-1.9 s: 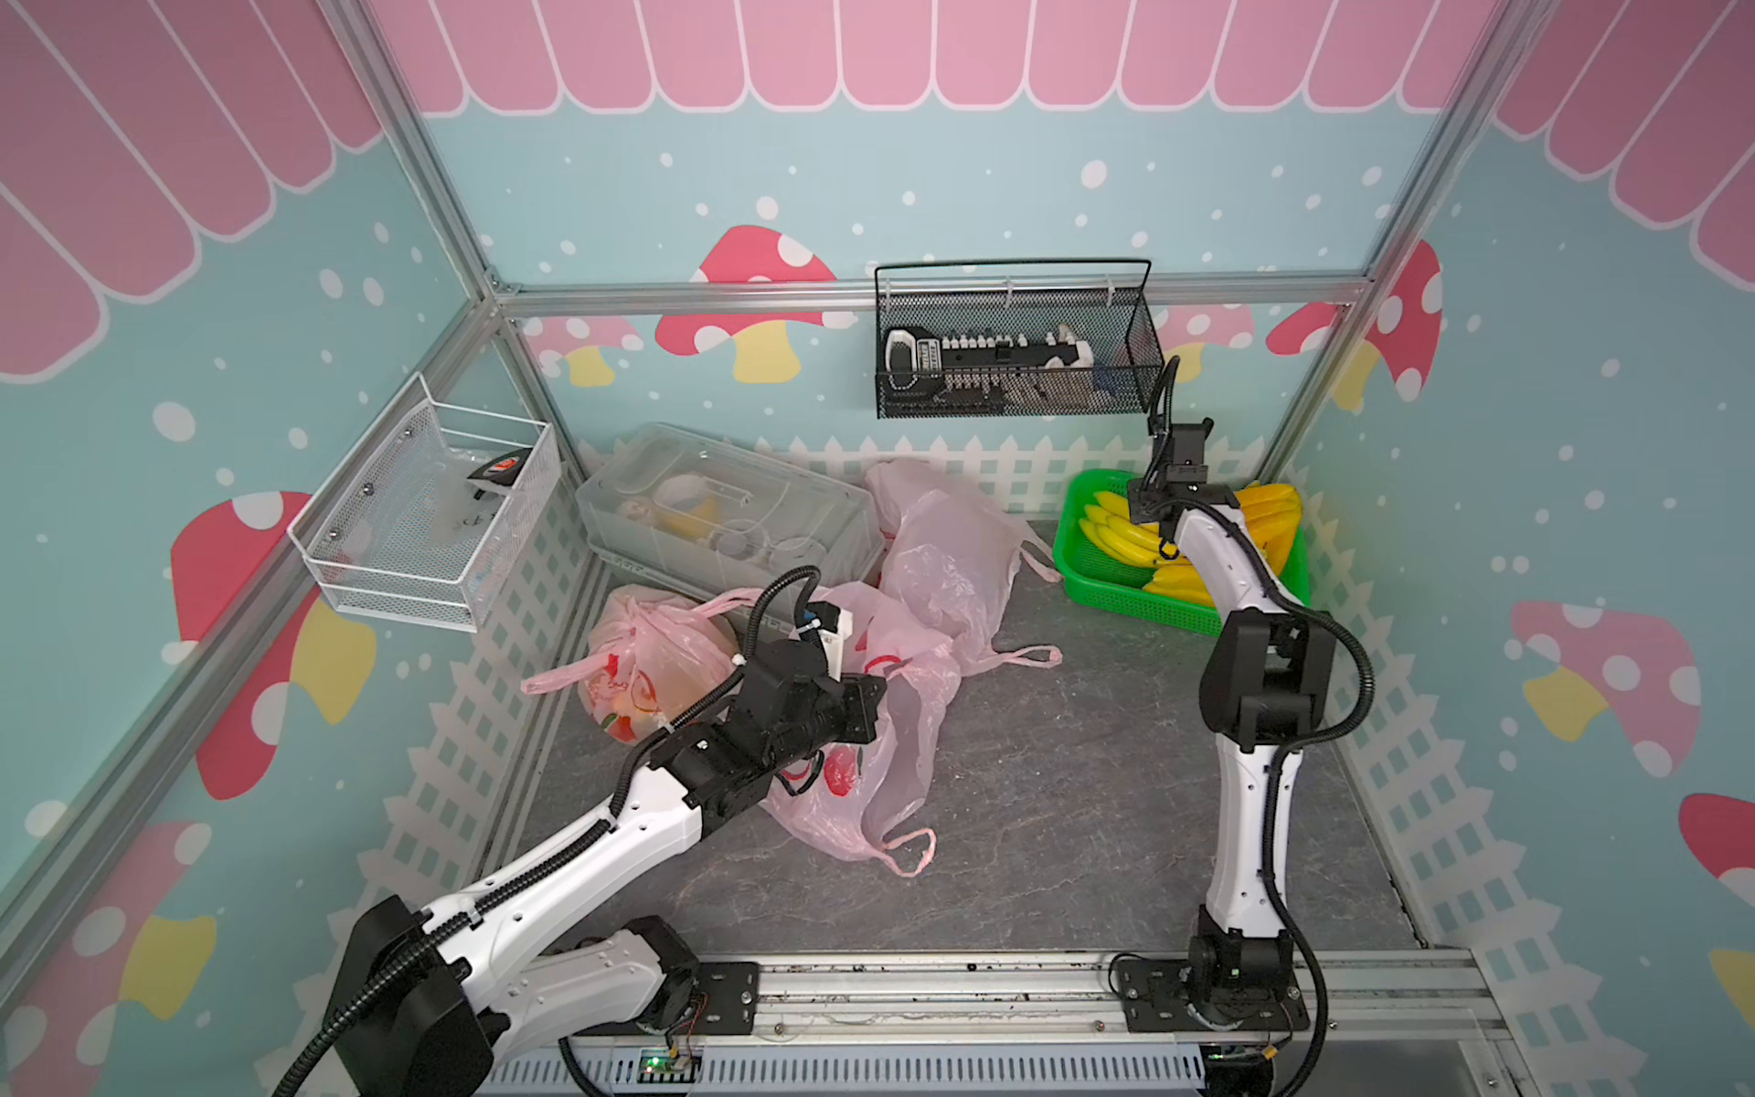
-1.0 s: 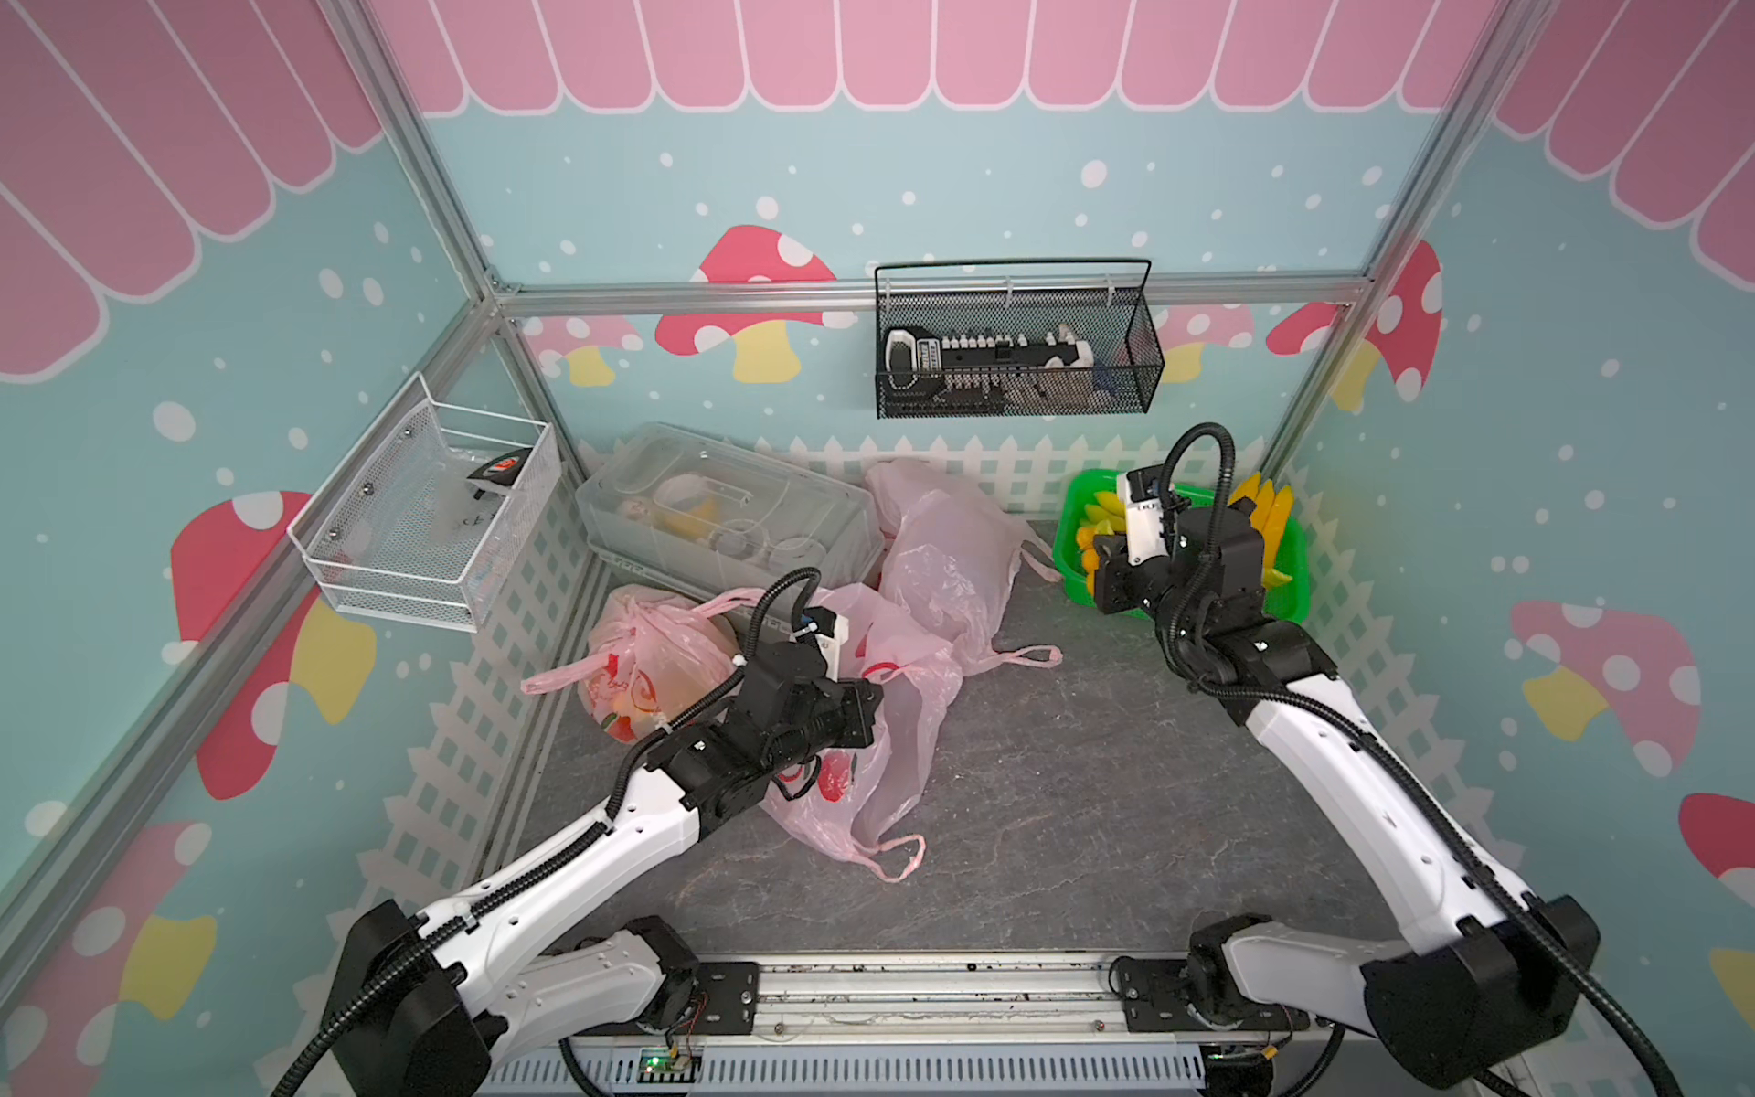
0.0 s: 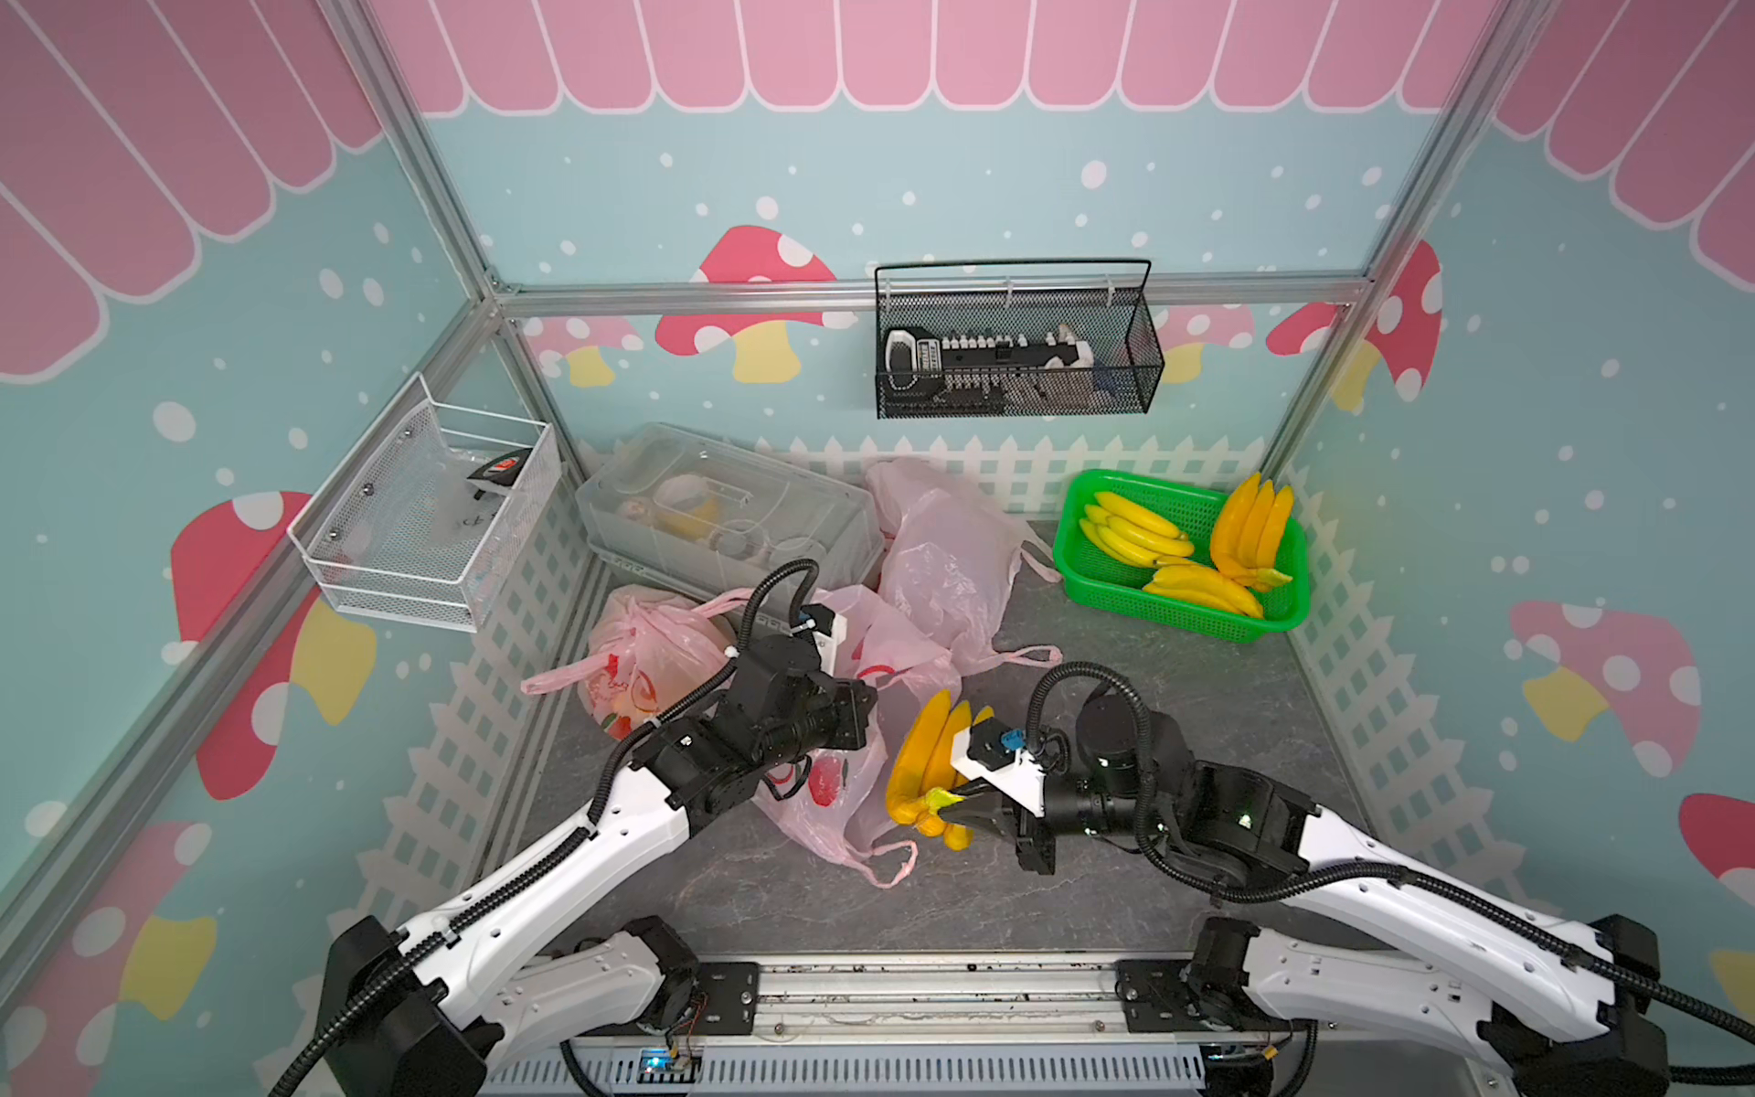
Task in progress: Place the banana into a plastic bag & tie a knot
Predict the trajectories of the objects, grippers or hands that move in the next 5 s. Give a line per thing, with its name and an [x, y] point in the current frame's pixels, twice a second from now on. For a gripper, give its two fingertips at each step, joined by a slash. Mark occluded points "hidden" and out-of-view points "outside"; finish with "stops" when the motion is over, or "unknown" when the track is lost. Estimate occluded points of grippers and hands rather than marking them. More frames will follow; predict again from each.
robot's left gripper: [875, 695]/[875, 695] [896, 712]/[896, 712] [902, 720]/[902, 720] [899, 708]/[899, 708] [871, 683]/[872, 683] [869, 694]/[870, 694] [871, 697]/[871, 697] [871, 705]/[871, 705] stops
robot's right gripper: [941, 812]/[941, 808] [904, 823]/[904, 820] [910, 771]/[912, 768] [875, 782]/[882, 765] [999, 682]/[1044, 648] [1134, 572]/[1188, 578] [1157, 559]/[1207, 571] [1227, 561]/[1280, 581] [1244, 555]/[1299, 589] [1245, 558]/[1281, 590] [1254, 560]/[1268, 576]

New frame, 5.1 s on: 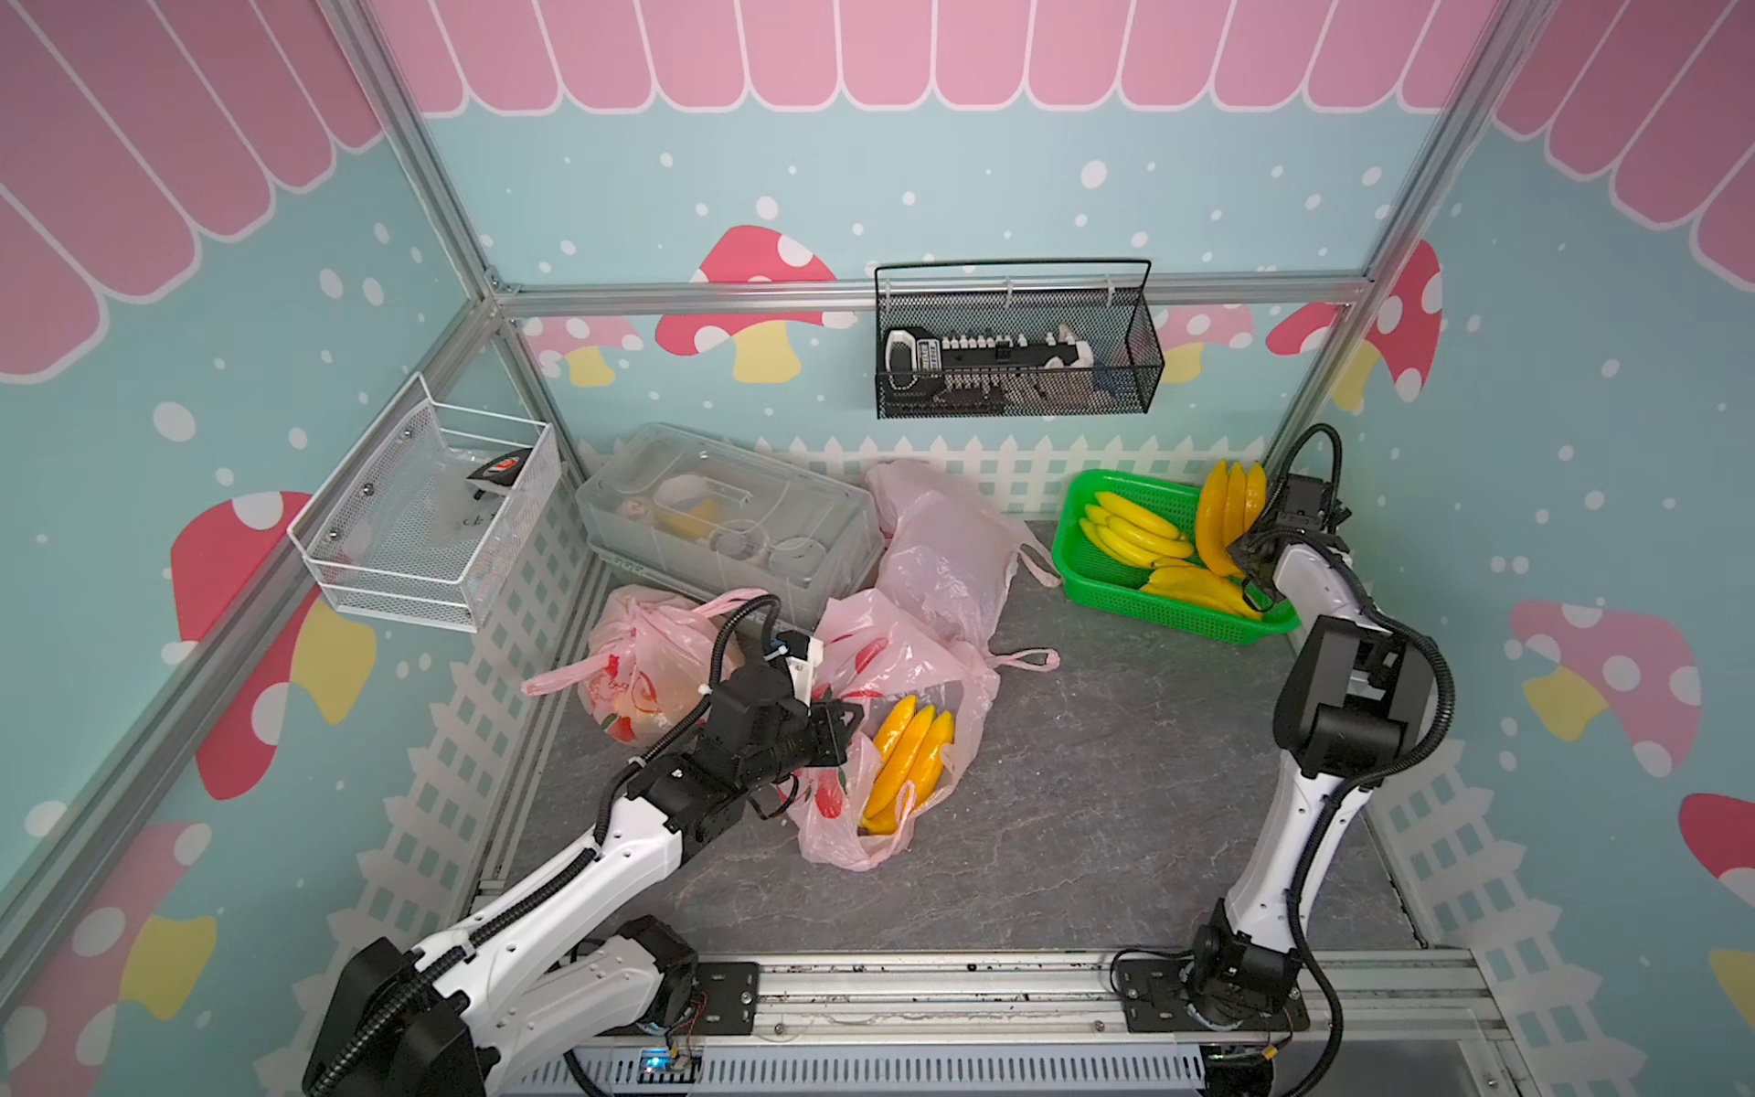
large yellow banana bunch: [1231, 518] [1210, 524] [1179, 543] [1109, 612] [1051, 706] [1006, 744] [961, 735] [917, 738] [913, 740] [907, 742] [897, 744]
pink plastic bag: [894, 727] [894, 728] [895, 728] [900, 723] [906, 721] [917, 728] [929, 737] [900, 742] [875, 740] stops
robot's left gripper: [861, 712]/[861, 712] [859, 713]/[859, 713] [865, 715]/[866, 715] [883, 705]/[883, 705] [907, 685]/[907, 685] [937, 701]/[937, 701] [974, 704]/[974, 704] [933, 689]/[933, 689] [862, 668]/[862, 668] [851, 700]/[851, 700] [841, 711]/[841, 711]
robot's right gripper: [1257, 560]/[1267, 571] [1266, 564]/[1268, 567] [1247, 565]/[1250, 567] [1184, 607]/[1187, 609] [1131, 692]/[1134, 693] [1084, 739]/[1088, 739] [1027, 705]/[1030, 706] [947, 730]/[964, 732] [951, 712]/[992, 702] [922, 721]/[964, 698] [895, 679]/[935, 653]

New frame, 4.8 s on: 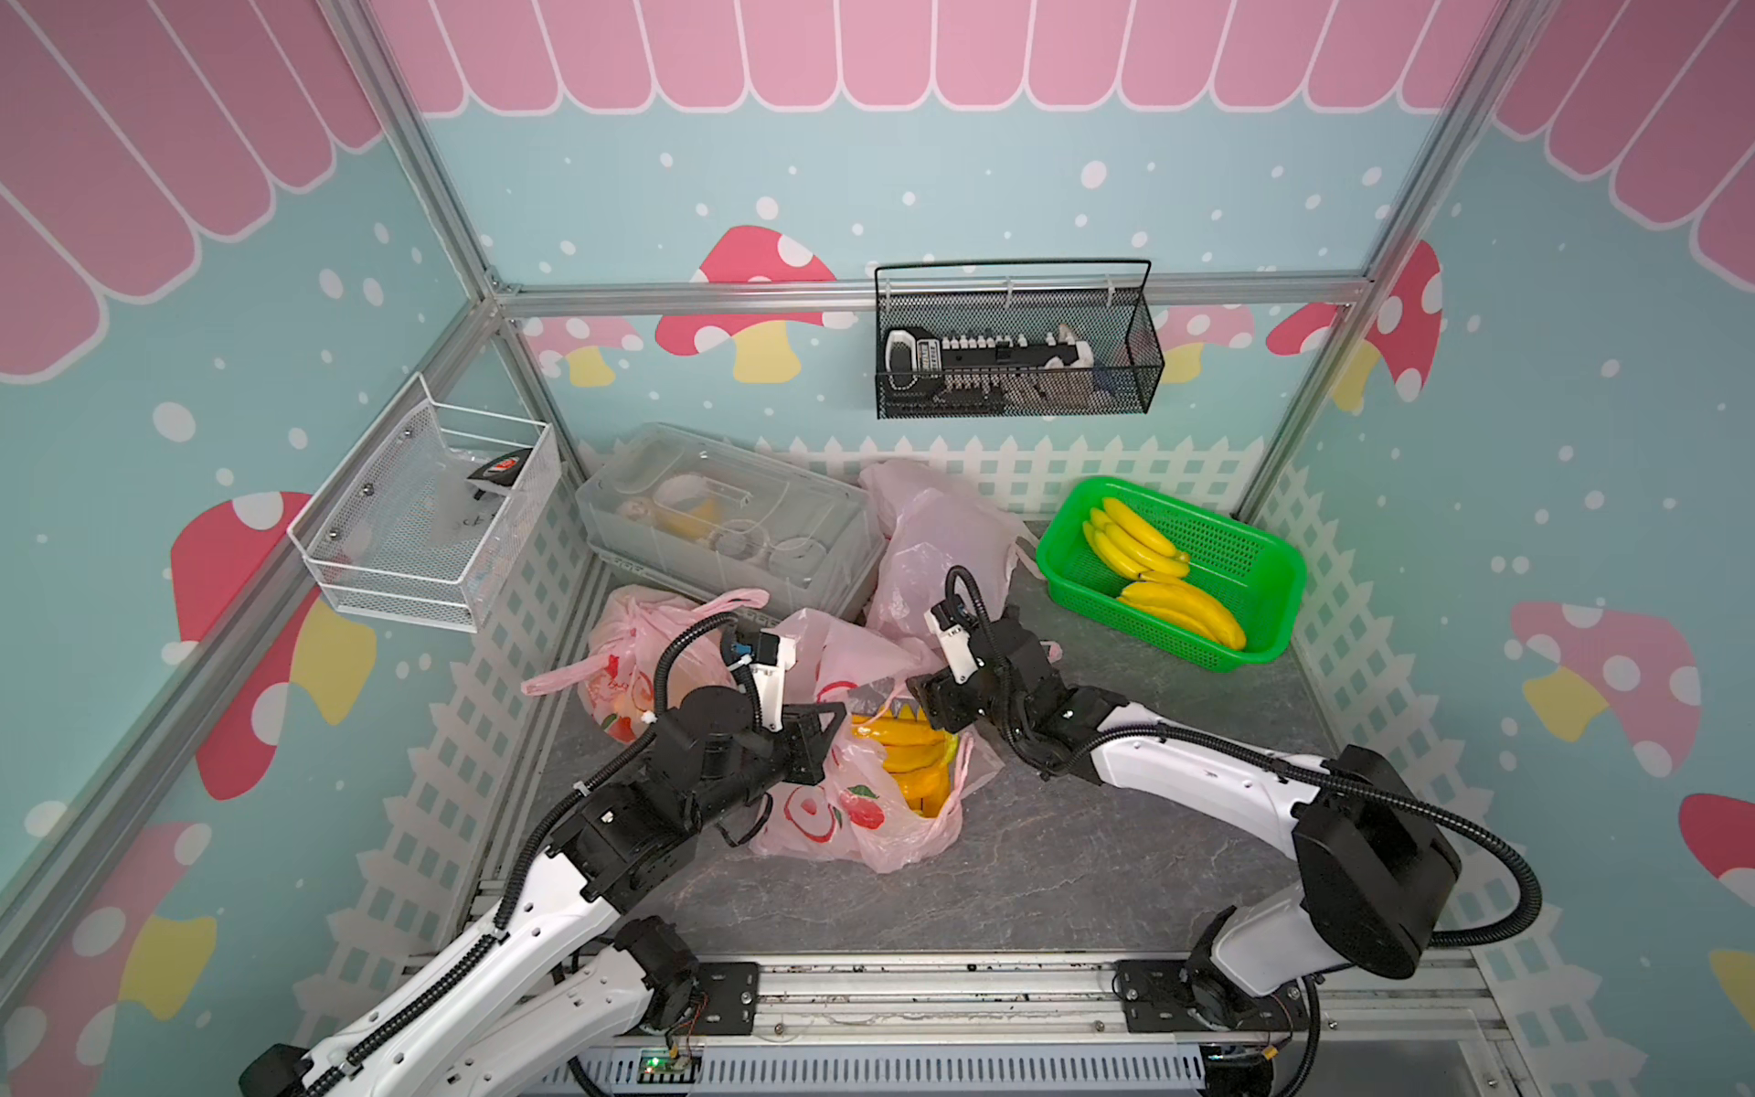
large yellow banana bunch: [899, 743] [893, 745] [891, 735] [897, 735] [899, 743] [903, 751] [906, 752] [917, 760] [949, 790] stops
pink plastic bag: [867, 743] [870, 738] [894, 730] [902, 730] [910, 730] [914, 732] [916, 732] [919, 734] [935, 740] stops
robot's left gripper: [843, 710]/[843, 710] [835, 709]/[835, 709] [844, 647]/[847, 647] [833, 687]/[874, 699] [895, 724]/[932, 733] [894, 711]/[934, 713] [919, 716]/[950, 722] [928, 714]/[929, 714] [917, 719]/[917, 719] [925, 708]/[925, 709] [949, 715]/[949, 715]
robot's right gripper: [908, 683]/[949, 661] [910, 661]/[910, 660] [970, 670]/[971, 670] [986, 686]/[987, 686] [995, 687]/[995, 687] [999, 695]/[999, 695] [996, 695]/[996, 695] [997, 697]/[998, 697] [1002, 708]/[1029, 695] [983, 742]/[1002, 714] [945, 747]/[956, 729]

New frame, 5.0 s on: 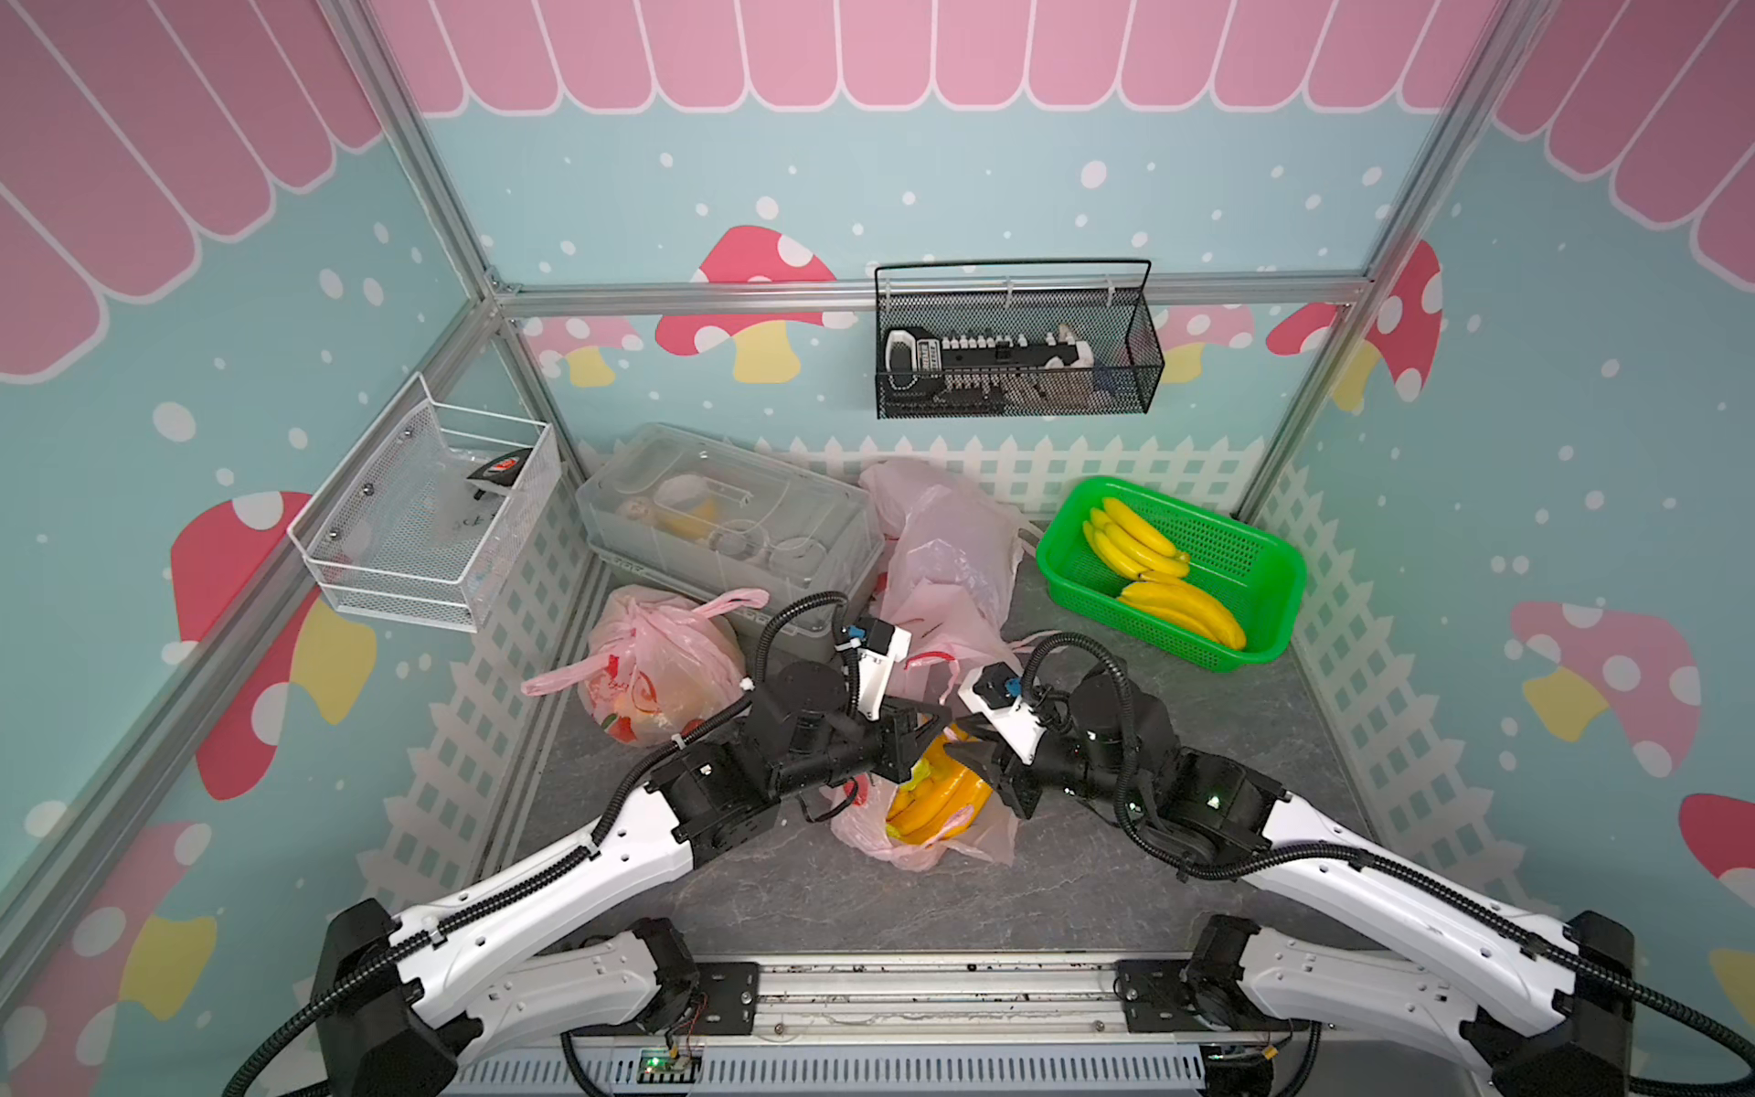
yellow banana bunch: [932, 782] [935, 782] [949, 773] [954, 771] [924, 762] [953, 771] [978, 757] stops
large yellow banana bunch: [946, 793] [952, 787] [962, 782] [968, 776] [918, 737] [935, 744] [956, 738] stops
robot's left gripper: [949, 715]/[949, 715] [924, 707]/[945, 714] [927, 789]/[966, 835] [947, 791]/[964, 811] [885, 691]/[885, 691] [914, 623]/[914, 623] [959, 660]/[959, 660] [958, 663]/[959, 663] [964, 673]/[965, 673] [911, 656]/[952, 692] [939, 666]/[984, 706]
robot's right gripper: [945, 747]/[956, 729] [956, 719]/[957, 718] [979, 695]/[980, 694] [990, 689]/[990, 689] [1041, 667]/[1042, 666] [1023, 640]/[1024, 640] [973, 651]/[973, 650] [967, 678]/[970, 671] [959, 679]/[965, 668] [976, 655]/[977, 654] [974, 645]/[974, 644]

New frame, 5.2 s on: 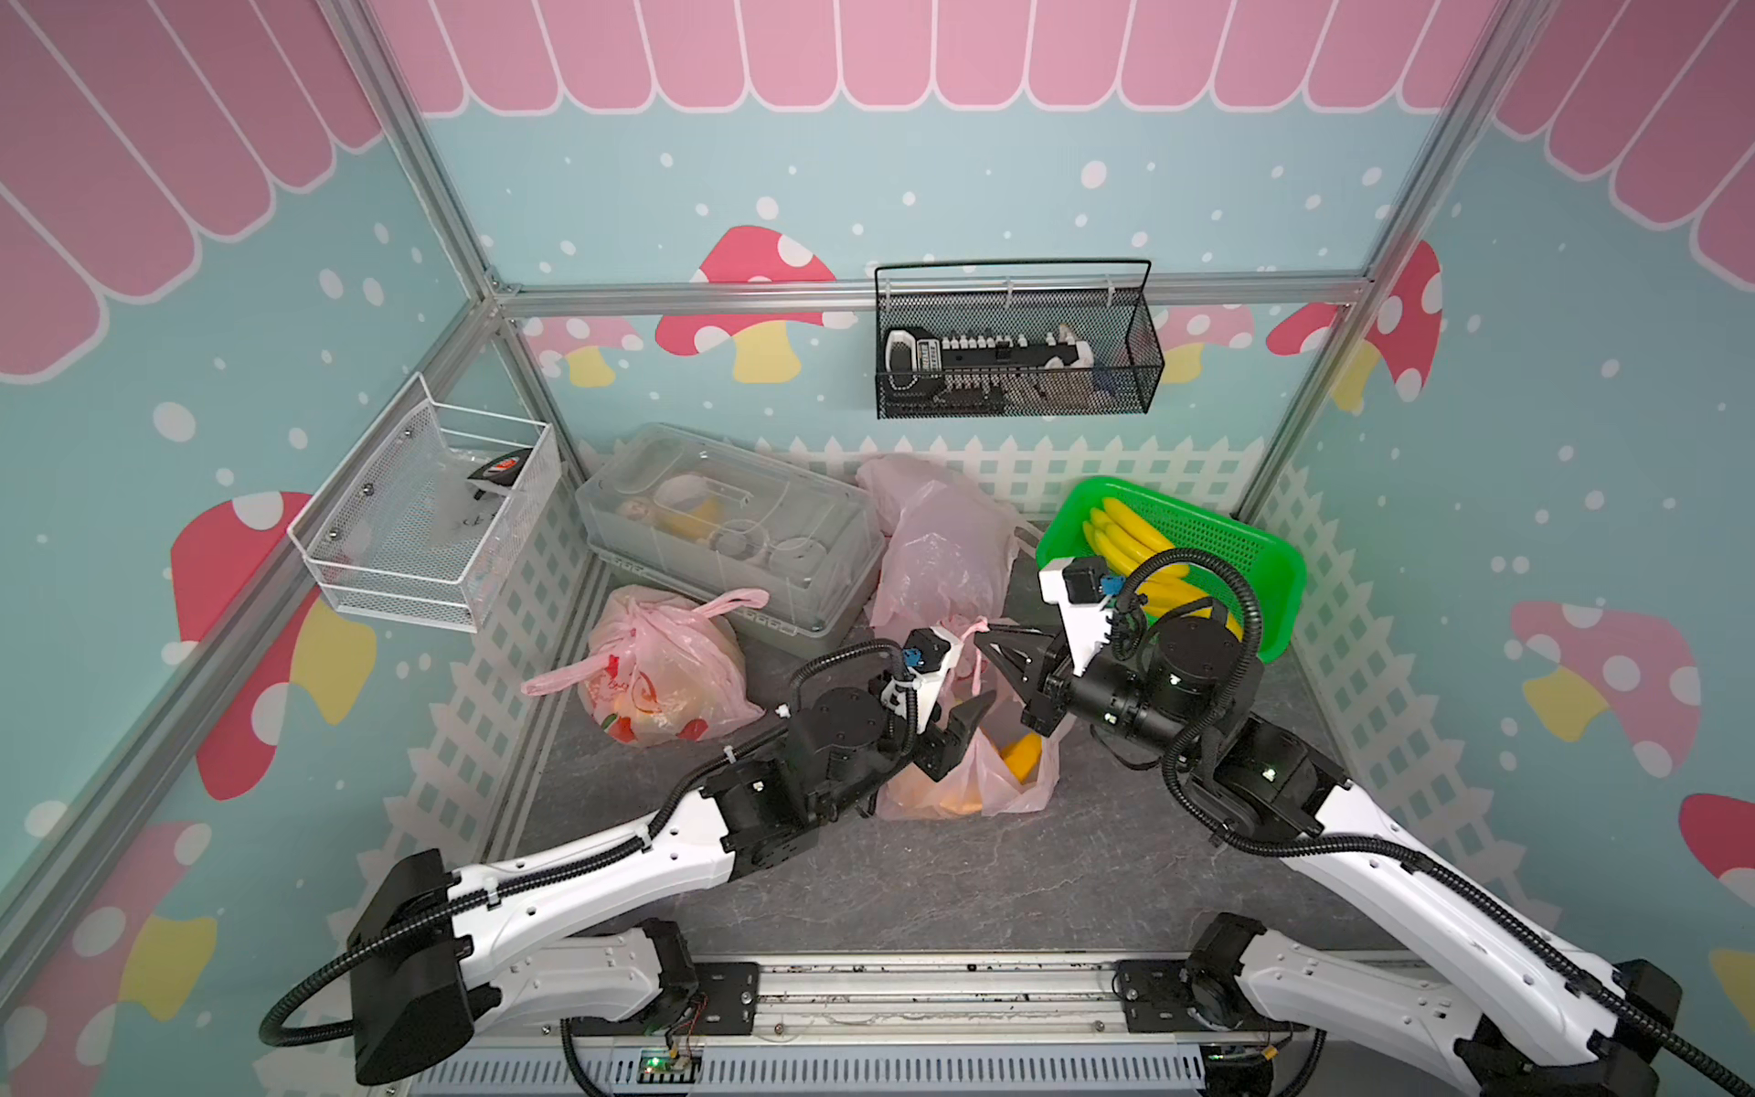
yellow banana bunch: [987, 762] [973, 754] [946, 754] [946, 754] [943, 757] [946, 765] [976, 787] [975, 799] [972, 808] [971, 819] [965, 836]
large yellow banana bunch: [960, 746] [957, 735] [930, 732] [927, 732] [927, 732] [936, 738] [973, 765] [981, 778] [976, 788] [973, 798] [971, 807]
pink plastic bag: [965, 730] [965, 716] [938, 705] [943, 705] [942, 708] [944, 720] [960, 753] [971, 773] [971, 784] [962, 788] [965, 800]
robot's left gripper: [957, 666]/[993, 695] [956, 665]/[956, 665] [930, 665]/[930, 665] [931, 675]/[931, 676] [935, 679]/[935, 680] [932, 660]/[932, 660] [989, 730]/[990, 731] [975, 726]/[986, 741] [971, 725]/[983, 742] [952, 732]/[952, 733] [973, 677]/[974, 677]
robot's right gripper: [976, 636]/[977, 635] [991, 635]/[996, 632] [1008, 654]/[1013, 649] [1047, 641]/[1072, 624] [1035, 643]/[1035, 643] [1008, 687]/[1009, 687] [979, 701]/[979, 700] [973, 708]/[973, 707] [967, 723]/[968, 722] [968, 749]/[969, 748] [961, 750]/[961, 749]

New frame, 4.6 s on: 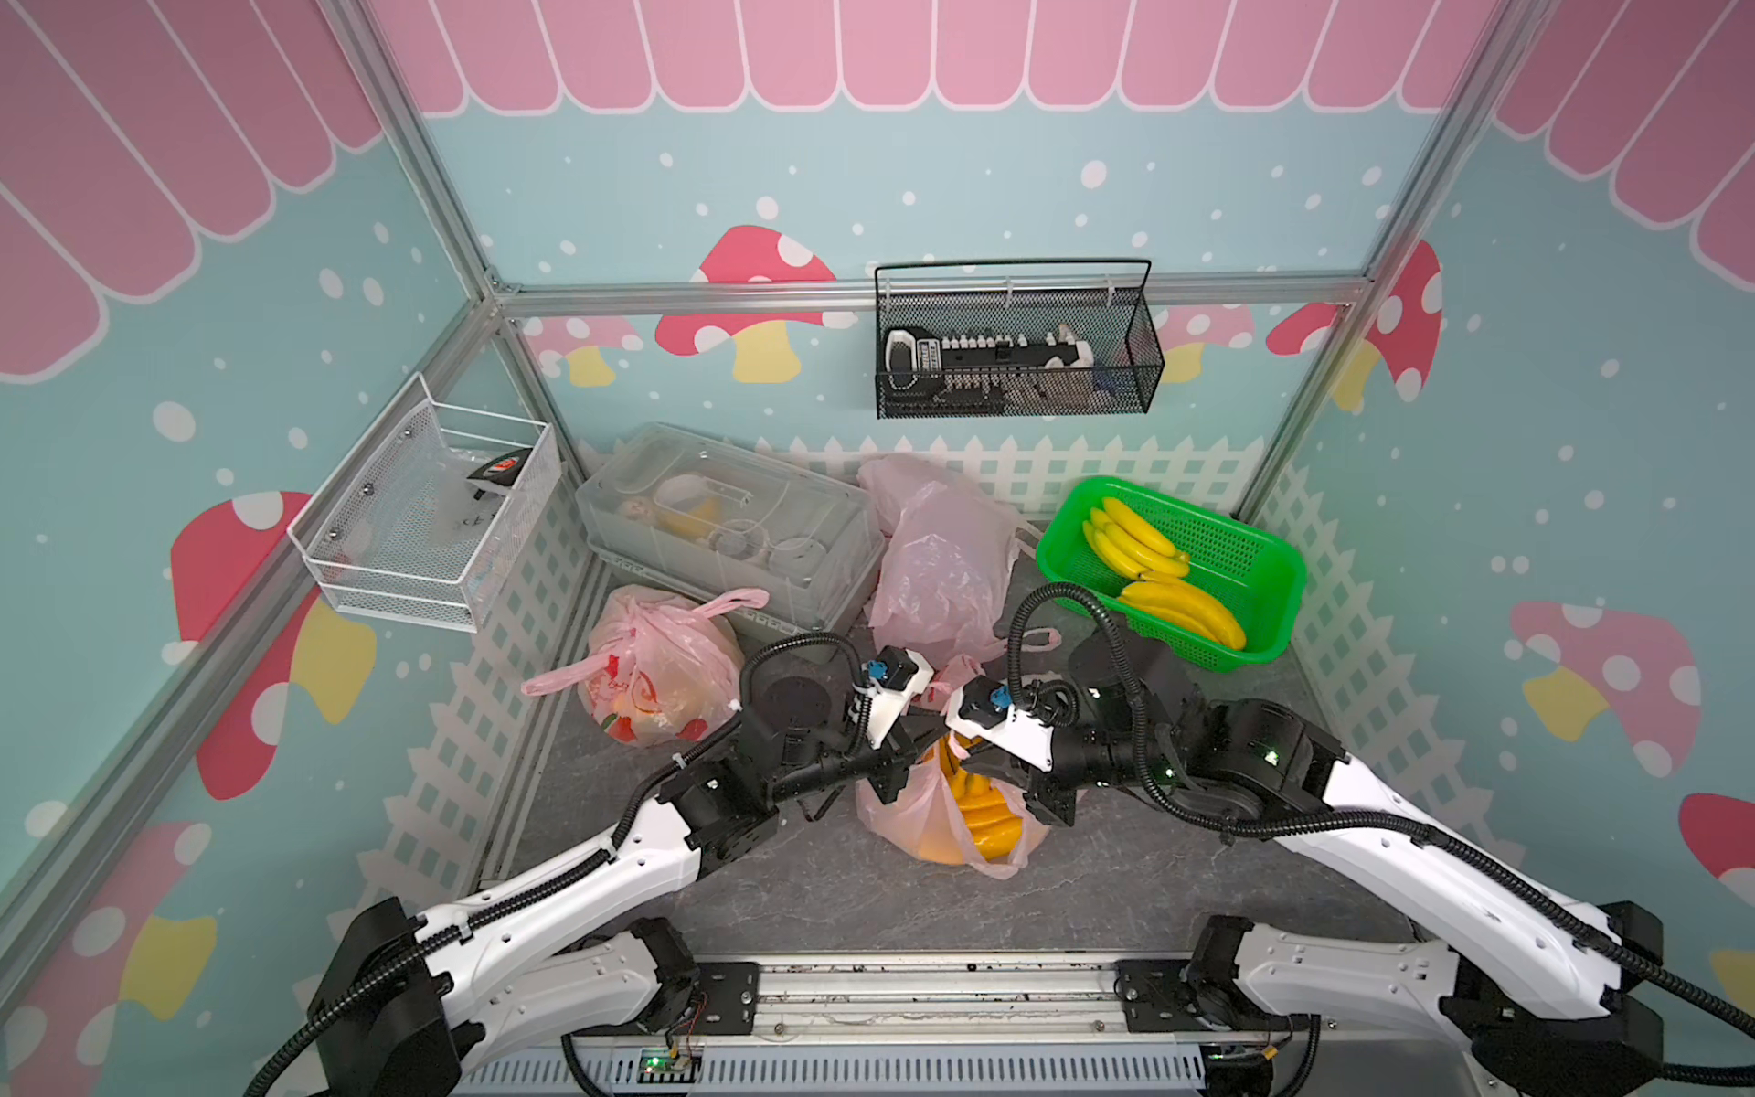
yellow banana bunch: [971, 823] [964, 841] [957, 858] stops
pink plastic bag: [957, 787] [968, 804] [979, 820] stops
robot's left gripper: [951, 722]/[951, 722] [990, 698]/[990, 698] [983, 728]/[989, 745] [979, 727]/[989, 770] [1016, 756]/[1017, 762] [1010, 748]/[1010, 748] [1009, 754]/[1009, 755] [1008, 761]/[1008, 764] [1006, 763]/[1006, 767] [1003, 759]/[1003, 760] [999, 746]/[999, 746]
robot's right gripper: [963, 765]/[964, 764] [966, 724]/[966, 723] [975, 724]/[975, 723] [969, 728]/[969, 728] [959, 726]/[959, 725] [993, 746]/[1002, 715] [984, 716]/[997, 690] [973, 680]/[974, 679] [960, 670]/[960, 670] [976, 670]/[976, 669] [990, 662]/[991, 661]

